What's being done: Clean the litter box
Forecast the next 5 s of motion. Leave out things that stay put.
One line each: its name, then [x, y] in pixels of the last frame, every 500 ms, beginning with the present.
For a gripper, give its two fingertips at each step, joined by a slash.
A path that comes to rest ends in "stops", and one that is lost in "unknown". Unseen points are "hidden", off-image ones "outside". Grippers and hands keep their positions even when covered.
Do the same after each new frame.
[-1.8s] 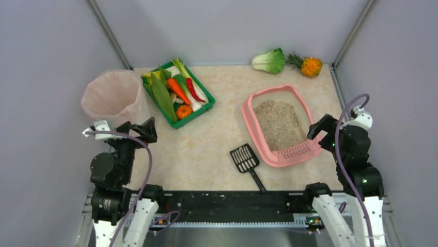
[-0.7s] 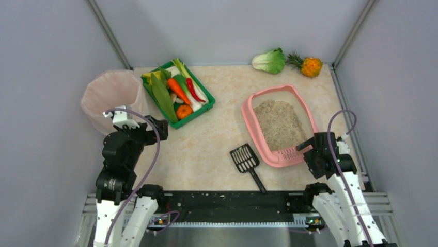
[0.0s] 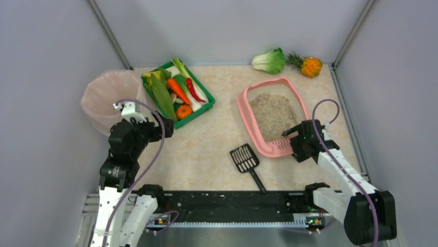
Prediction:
pink litter box: [275, 117] [272, 108] [271, 104] stops
black slotted litter scoop: [248, 164] [248, 164] [248, 164] [248, 164] [248, 164] [248, 164] [236, 155] [229, 150] [230, 148] [231, 146] [233, 143]
robot's left gripper: [154, 123]/[174, 119] [164, 123]/[182, 120] [186, 131]/[201, 130] [195, 138]/[209, 136] [195, 141]/[209, 138] [197, 142]/[210, 138] [210, 140]/[218, 136] [219, 141]/[223, 138] [219, 140]/[219, 140] [220, 138]/[220, 137] [221, 134]/[221, 134]
robot's right gripper: [283, 134]/[292, 153] [282, 119]/[294, 135] [281, 135]/[297, 145] [258, 169]/[272, 168] [253, 179]/[263, 175] [253, 177]/[257, 175] [241, 167]/[245, 164] [238, 163]/[241, 160] [238, 162]/[242, 159] [237, 158]/[245, 150] [237, 154]/[243, 148]

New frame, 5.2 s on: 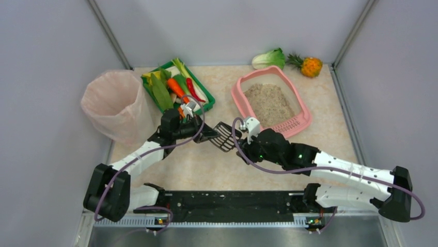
black slotted litter scoop: [233, 142] [233, 141] [235, 135] [237, 132] [239, 130] [241, 127] [249, 120] [271, 110] [289, 107] [289, 107] [284, 100]
white bin with pink liner: [118, 106] [118, 106] [118, 106] [118, 106] [118, 106] [119, 111] [136, 125] [177, 123] [210, 110] [216, 103] [218, 102]
robot's left gripper: [220, 134]/[220, 134] [219, 134]/[219, 134] [195, 111]/[206, 106] [135, 91]/[154, 87] [128, 94]/[143, 92] [142, 99]/[143, 99] [147, 115]/[147, 115] [195, 127]/[195, 127] [223, 112]/[223, 112] [228, 113]/[229, 113] [224, 99]/[234, 113]
robot's right gripper: [237, 152]/[243, 147] [239, 149]/[242, 147] [242, 143]/[245, 139] [245, 138]/[249, 135] [246, 137]/[249, 134] [248, 135]/[251, 132] [254, 130]/[257, 128] [276, 116]/[281, 115] [295, 116]/[300, 115] [294, 117]/[299, 116] [290, 107]/[295, 106]

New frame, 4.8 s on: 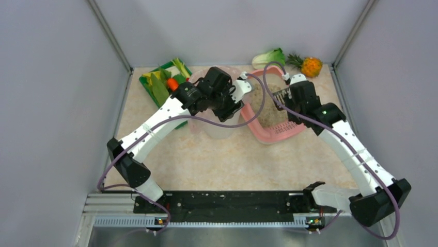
black slotted litter scoop: [287, 104] [279, 95] [274, 100] [267, 98] [262, 94] [262, 90] [262, 92] [268, 89] [273, 88] stops
robot's left gripper: [226, 107]/[232, 117] [193, 71]/[215, 79] [143, 94]/[164, 86] [140, 90]/[163, 84] [140, 90]/[162, 84] [140, 91]/[162, 85] [140, 92]/[163, 86] [142, 92]/[164, 86] [147, 92]/[168, 86] stops
robot's right gripper: [291, 112]/[296, 111] [281, 99]/[285, 98] [276, 106]/[280, 105] [270, 103]/[274, 102] [265, 102]/[269, 100] [263, 101]/[266, 100] [265, 101]/[268, 100] [273, 101]/[275, 101] [277, 99]/[280, 98] [280, 103]/[283, 102] [278, 102]/[282, 101]

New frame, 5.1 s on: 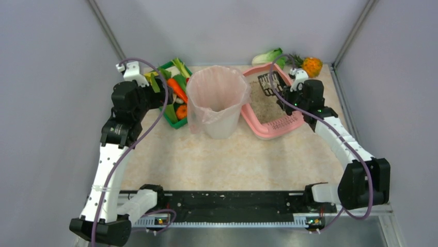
black slotted litter scoop: [275, 89] [271, 91] [272, 92] [274, 90] [278, 87] [275, 94] [278, 89] [279, 65] [251, 69] [228, 80] [227, 85]
robot's left gripper: [150, 93]/[171, 88] [151, 92]/[173, 89] [151, 93]/[172, 89] [151, 95]/[172, 91] [150, 95]/[171, 92] [149, 96]/[171, 93] [150, 96]/[172, 94] [151, 100]/[172, 97] [154, 105]/[174, 101] stops
robot's right gripper: [279, 101]/[282, 100] [275, 102]/[278, 101] [276, 102]/[280, 102] [278, 102]/[282, 102] [281, 98]/[285, 97] [278, 107]/[282, 106] [282, 101]/[286, 100] [285, 77]/[290, 76] [259, 80]/[262, 77] [243, 90]/[245, 85] [243, 90]/[244, 86]

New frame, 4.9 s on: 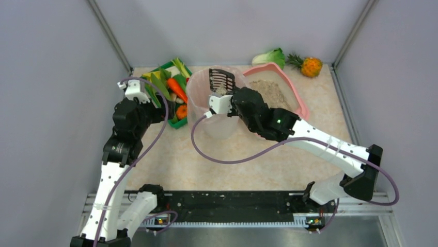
black slotted litter scoop: [227, 86] [228, 79] [227, 84] [232, 75] [251, 61] [278, 63] [283, 82] [278, 94] [278, 103] [277, 104] [275, 100]
robot's left gripper: [153, 105]/[173, 102] [148, 107]/[169, 103] [148, 110]/[170, 106] [148, 111]/[170, 107] [155, 109]/[175, 107] [160, 106]/[180, 104] [163, 106]/[182, 104] [163, 104]/[182, 103] stops
robot's right gripper: [243, 92]/[244, 88] [242, 81]/[241, 77] [242, 85]/[240, 82] [243, 82]/[242, 77] [262, 75]/[266, 71] [289, 72]/[294, 70] [285, 96]/[289, 96] [281, 99]/[285, 100] [281, 107]/[285, 108] [280, 108]/[283, 109] [278, 104]/[282, 104]

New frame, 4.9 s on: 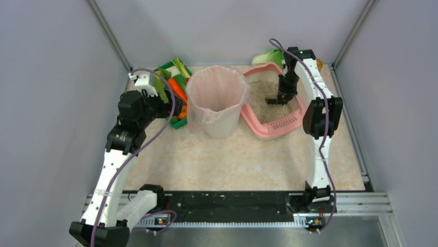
pink litter box: [270, 102] [270, 102] [272, 95] stops
black slotted litter scoop: [276, 101] [271, 97] [269, 90] [267, 88] [266, 90] [270, 90] [274, 86] [276, 84] [275, 85] [276, 82] [274, 86]
robot's right gripper: [278, 104]/[282, 105] [275, 103]/[279, 103] [272, 96]/[276, 96] [269, 98]/[272, 97] [265, 103]/[268, 103] [271, 102]/[275, 102] [276, 97]/[280, 97] [278, 98]/[282, 97] [278, 98]/[282, 97] [277, 96]/[281, 96] [273, 99]/[276, 100]

